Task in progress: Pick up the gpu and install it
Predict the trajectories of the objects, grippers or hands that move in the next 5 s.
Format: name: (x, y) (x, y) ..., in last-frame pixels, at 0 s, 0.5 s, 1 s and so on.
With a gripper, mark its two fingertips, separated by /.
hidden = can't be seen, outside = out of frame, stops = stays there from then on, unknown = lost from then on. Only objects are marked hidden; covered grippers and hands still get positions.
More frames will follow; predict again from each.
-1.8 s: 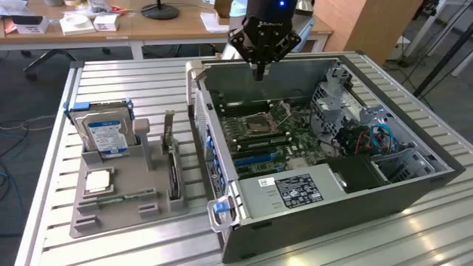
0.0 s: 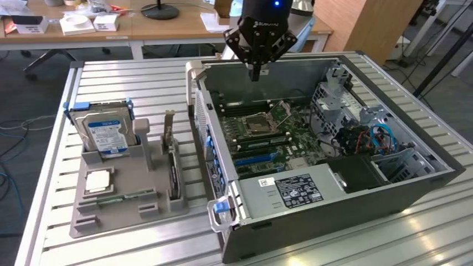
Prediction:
gripper: (253, 79)/(253, 79) (247, 79)/(247, 79) (242, 80)/(242, 80) (235, 80)/(235, 80) (227, 81)/(227, 81) (219, 82)/(219, 82) (211, 83)/(211, 83) (201, 83)/(200, 83) (192, 84)/(192, 84) (184, 85)/(184, 85) (176, 86)/(176, 86)

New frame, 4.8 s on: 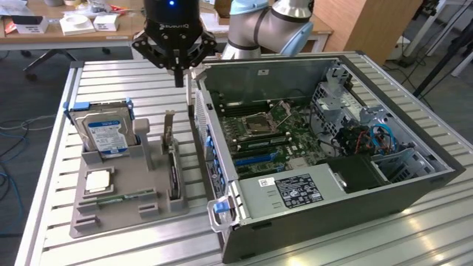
gripper: (179, 85)/(179, 85) (171, 86)/(171, 86) (169, 86)/(169, 86) (169, 88)/(169, 88) (168, 93)/(168, 93) (167, 98)/(167, 98) (167, 103)/(167, 103) (167, 108)/(167, 108) stops

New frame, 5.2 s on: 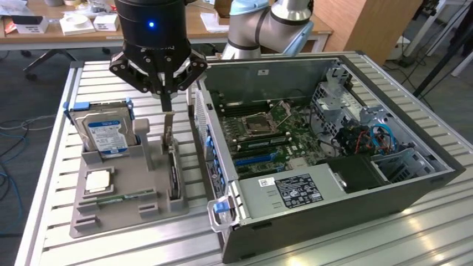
gripper: (167, 109)/(167, 109) (167, 109)/(167, 109) (171, 109)/(163, 109) (177, 108)/(157, 109) (179, 108)/(155, 109) (179, 111)/(155, 113) (179, 115)/(156, 117) (180, 119)/(157, 121) (180, 123)/(157, 124) (180, 126)/(158, 128) (181, 130)/(159, 132)

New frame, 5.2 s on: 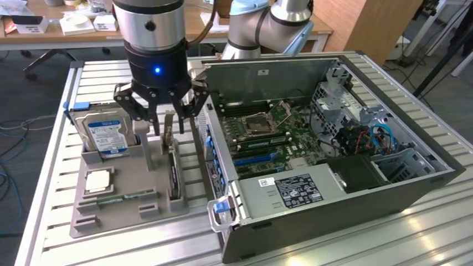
gripper: (181, 131)/(159, 133) (181, 135)/(160, 137) (181, 138)/(160, 140) (181, 141)/(161, 143) (182, 144)/(161, 146) (182, 147)/(162, 149) (182, 150)/(162, 152) (182, 153)/(163, 155) (182, 156)/(163, 158) (183, 159)/(164, 161) (183, 161)/(164, 163)

